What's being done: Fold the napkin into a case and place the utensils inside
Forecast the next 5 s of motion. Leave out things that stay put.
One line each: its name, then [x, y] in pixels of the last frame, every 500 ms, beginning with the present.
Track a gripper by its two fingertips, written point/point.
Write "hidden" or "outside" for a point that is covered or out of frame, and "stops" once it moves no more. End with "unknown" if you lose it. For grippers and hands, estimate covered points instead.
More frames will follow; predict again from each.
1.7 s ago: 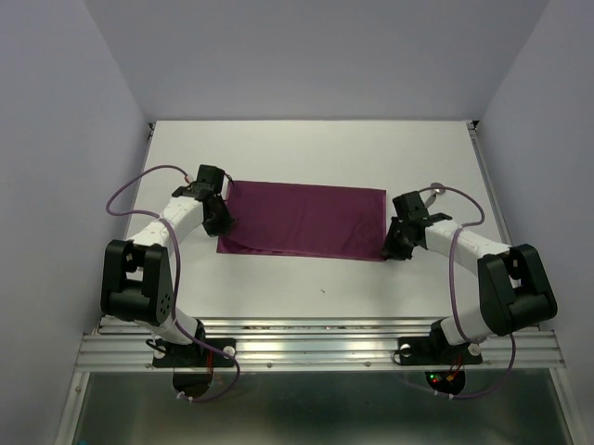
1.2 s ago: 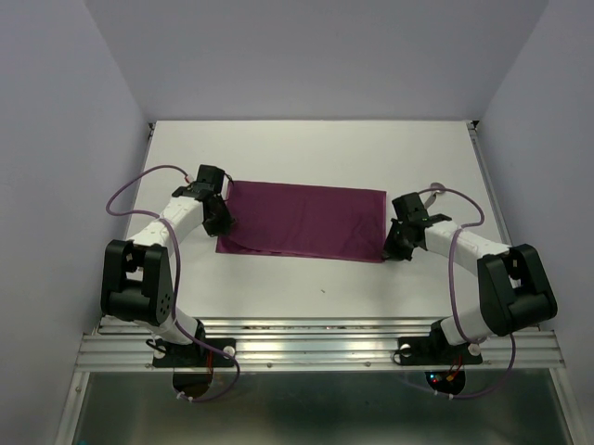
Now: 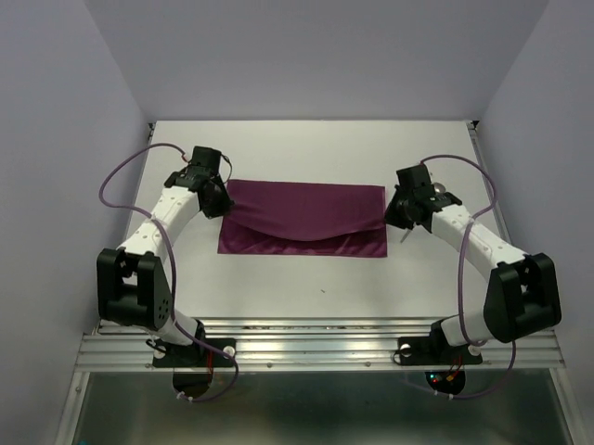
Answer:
robot's left gripper: [227, 213]/[227, 213] [231, 252]/[231, 252] [231, 252]/[232, 252] [220, 209]/[226, 207] [236, 194]/[238, 193] [232, 189]/[234, 187] [252, 180]/[256, 179] [284, 190]/[287, 188] [282, 188]/[285, 186] [276, 187]/[279, 186] [234, 187]/[237, 185]
robot's right gripper: [386, 220]/[386, 220] [388, 237]/[388, 237] [388, 239]/[388, 239] [382, 213]/[389, 216] [373, 188]/[374, 188] [375, 182]/[376, 182] [326, 176]/[327, 176] [306, 188]/[306, 188] [334, 188]/[334, 188] [370, 185]/[370, 185] [373, 185]/[373, 185]

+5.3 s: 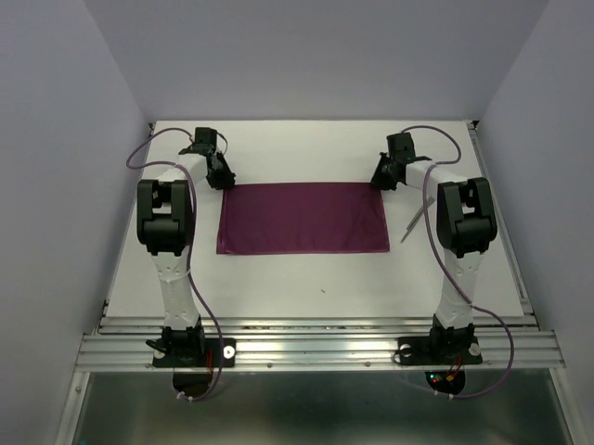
robot's left gripper: [229, 187]/[232, 185] [225, 189]/[228, 187] [226, 189]/[229, 187] [220, 178]/[224, 176] [216, 200]/[221, 197] [281, 169]/[286, 168] [300, 182]/[304, 181] [302, 183]/[305, 182] [299, 176]/[302, 175] [251, 170]/[255, 168] [220, 206]/[223, 204]
robot's right gripper: [374, 185]/[374, 185] [377, 186]/[377, 186] [380, 186]/[380, 186] [391, 167]/[393, 168] [384, 202]/[395, 206] [377, 211]/[388, 215] [377, 211]/[388, 215] [377, 211]/[388, 215] [379, 210]/[389, 214] [374, 209]/[377, 210] [375, 210]/[375, 210]

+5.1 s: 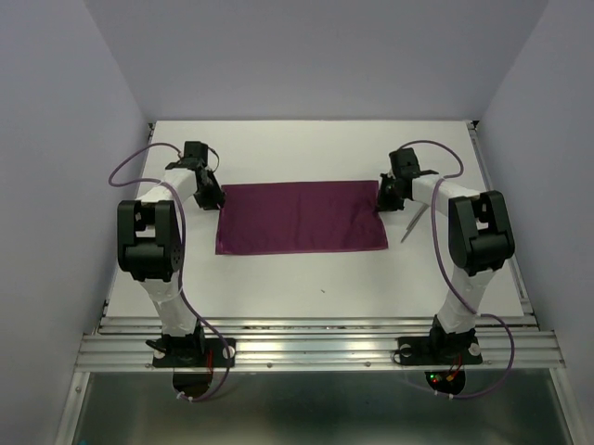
purple cloth napkin: [301, 218] [301, 217] [301, 217] [302, 218] [305, 218] [319, 216] [312, 215] [299, 215] [291, 216] [287, 216] [285, 215]
robot's left gripper: [219, 208]/[222, 206] [212, 214]/[216, 212] [215, 218]/[218, 217] [215, 220]/[219, 218] [220, 218]/[224, 217] [246, 217]/[250, 216] [247, 219]/[251, 218] [238, 219]/[241, 218] stops
robot's right gripper: [375, 209]/[375, 209] [375, 204]/[375, 204] [375, 204]/[375, 204] [373, 208]/[385, 211] [380, 208]/[380, 208] [389, 202]/[389, 202] [363, 188]/[363, 188] [320, 186]/[320, 186] [285, 188]/[285, 188] [265, 196]/[265, 196] [255, 199]/[255, 199]

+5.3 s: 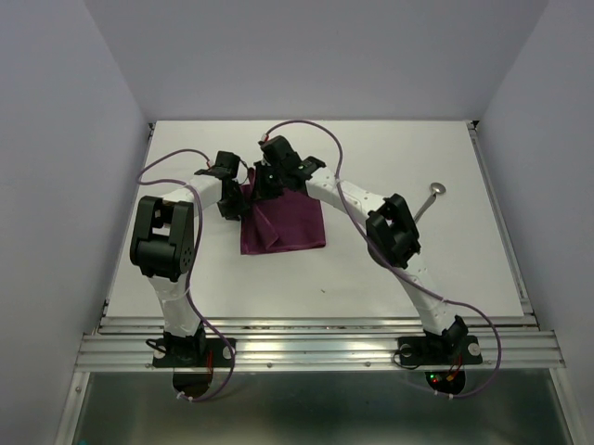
purple cloth napkin: [283, 215] [287, 218] [290, 220] [300, 223] [321, 225] [323, 225] [321, 224] stops
robot's left gripper: [240, 219]/[243, 217] [233, 219]/[236, 218] [236, 219]/[237, 219] [264, 216]/[265, 216] [287, 217]/[288, 217] [288, 218]/[289, 218] [288, 219]/[288, 218] [259, 218]/[266, 215] [266, 214]/[272, 212] [287, 186]/[291, 184] [288, 185]/[292, 184]
robot's right gripper: [250, 200]/[250, 200] [248, 199]/[248, 199] [249, 200]/[249, 200] [281, 209]/[281, 209] [298, 199]/[298, 199] [291, 205]/[291, 205] [284, 206]/[284, 206] [275, 205]/[285, 206] [316, 214]/[316, 214] [356, 194]/[356, 194] [353, 190]/[353, 190]

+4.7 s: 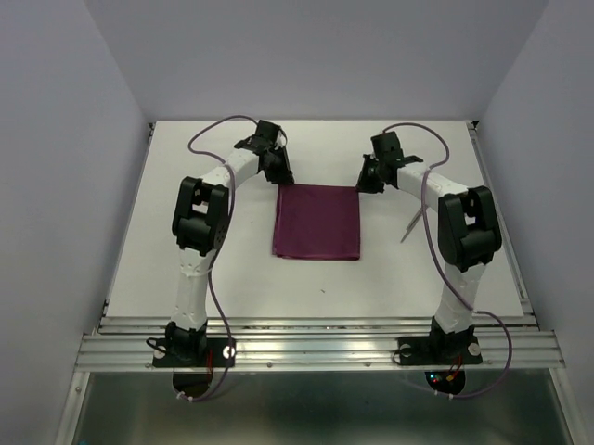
purple cloth napkin: [317, 222] [316, 223] [313, 223] [313, 223] [313, 223] [305, 222] [300, 222] stops
robot's left gripper: [290, 183]/[293, 181] [287, 185]/[291, 184] [276, 188]/[280, 187] [274, 194]/[278, 193] [268, 192]/[272, 192] [267, 231]/[271, 230] [253, 241]/[256, 240] [249, 242]/[257, 241] [252, 243]/[258, 241] stops
robot's right gripper: [354, 189]/[354, 189] [354, 191]/[354, 191] [342, 217]/[342, 217] [348, 245]/[348, 245] [354, 237]/[354, 237] [342, 252]/[342, 252] [331, 256]/[331, 256] stops

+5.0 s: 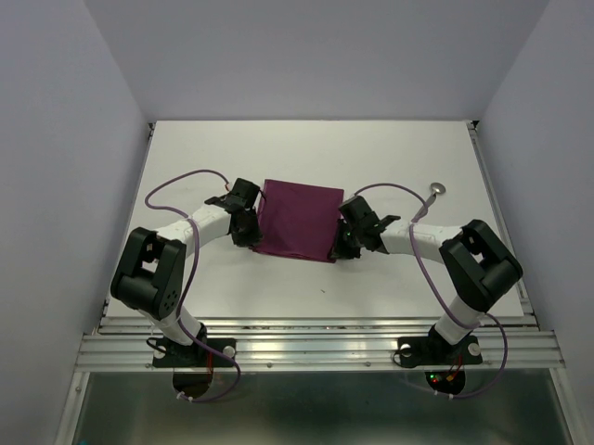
robot's left gripper: [255, 245]/[256, 245] [264, 225]/[264, 225] [297, 188]/[297, 188] [310, 188]/[310, 188] [323, 196]/[323, 196] [328, 192]/[328, 192] [329, 194]/[329, 194] [334, 190]/[334, 190] [326, 190]/[338, 190] [306, 176]/[306, 176] [283, 187]/[283, 187]
robot's right gripper: [330, 255]/[330, 255] [334, 241]/[352, 246] [358, 220]/[377, 228] [359, 217]/[373, 222] [360, 221]/[372, 225] [361, 224]/[372, 228] [361, 225]/[373, 230] [361, 225]/[373, 230] [358, 224]/[371, 230] [330, 240]/[334, 240] [329, 249]/[330, 249]

